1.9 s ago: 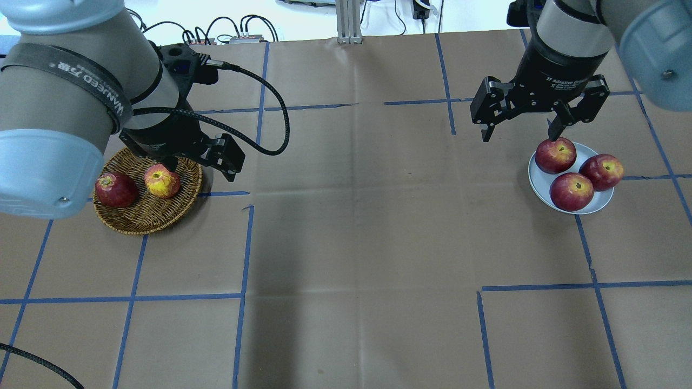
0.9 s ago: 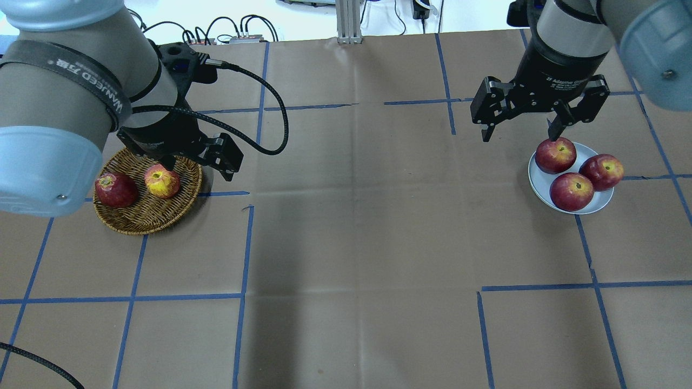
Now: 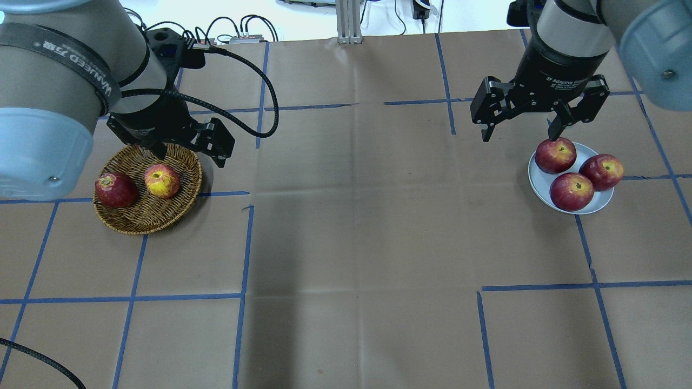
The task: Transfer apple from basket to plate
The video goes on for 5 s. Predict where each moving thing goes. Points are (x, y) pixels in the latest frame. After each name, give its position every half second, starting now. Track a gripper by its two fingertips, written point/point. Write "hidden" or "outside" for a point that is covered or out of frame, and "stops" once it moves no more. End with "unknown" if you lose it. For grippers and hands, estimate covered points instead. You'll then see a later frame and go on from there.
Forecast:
red and yellow apple: (162, 180) (162, 180) (162, 180) (162, 180) (162, 180) (162, 180) (162, 180) (165, 175) (208, 161) (291, 157) (327, 166)
robot's left gripper: (168, 155)/(221, 162) (157, 162)/(206, 169) (159, 149)/(198, 162) (152, 152)/(185, 165) (152, 156)/(180, 170) (154, 163)/(181, 177) (152, 177)/(179, 189) (159, 182)/(177, 190) (198, 157)/(218, 161) (286, 162)/(309, 162) (339, 171)/(361, 171)

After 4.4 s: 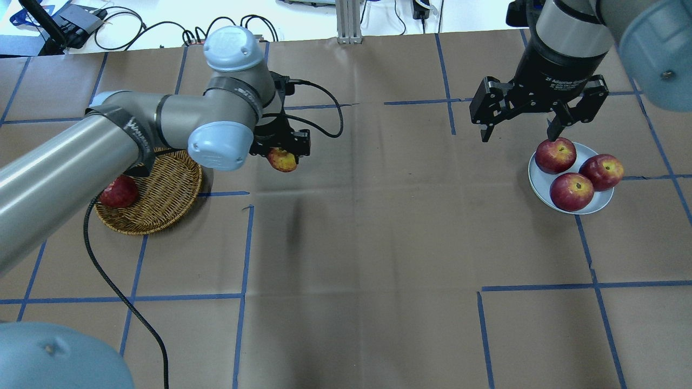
red and yellow apple: (283, 156) (320, 165) (356, 173) stops
robot's left gripper: (271, 159)/(294, 160) (332, 168)/(355, 168) (346, 178)/(367, 178) (344, 183)/(367, 183) (336, 183)/(371, 183) (328, 162)/(368, 161) (248, 131)/(296, 134) (165, 154)/(215, 160) (149, 157)/(201, 162) (151, 152)/(204, 159) (161, 154)/(215, 164)
robot's right gripper: (486, 136)/(548, 136) (487, 136)/(548, 136) (486, 136)/(548, 136) (487, 134)/(548, 133) (488, 116)/(549, 115) (486, 119)/(546, 118) (477, 120)/(535, 119) (421, 114)/(472, 112) (360, 128)/(404, 129) (337, 151)/(377, 151) (341, 170)/(379, 170)

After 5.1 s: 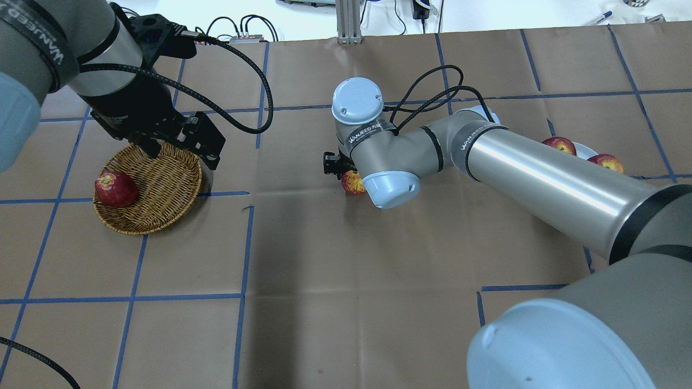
red and yellow apple: (356, 178) (360, 162) (386, 140) (489, 115) (585, 119) (593, 142) (592, 153) (589, 157) stops
robot's right gripper: (343, 173)/(379, 173) (349, 169)/(372, 169) (365, 138)/(390, 138) (479, 108)/(505, 104) (570, 121)/(594, 113) (576, 145)/(597, 137) (576, 155)/(597, 148) (573, 157)/(604, 146) (583, 136)/(622, 123) (565, 110)/(616, 101) (496, 130)/(557, 128)

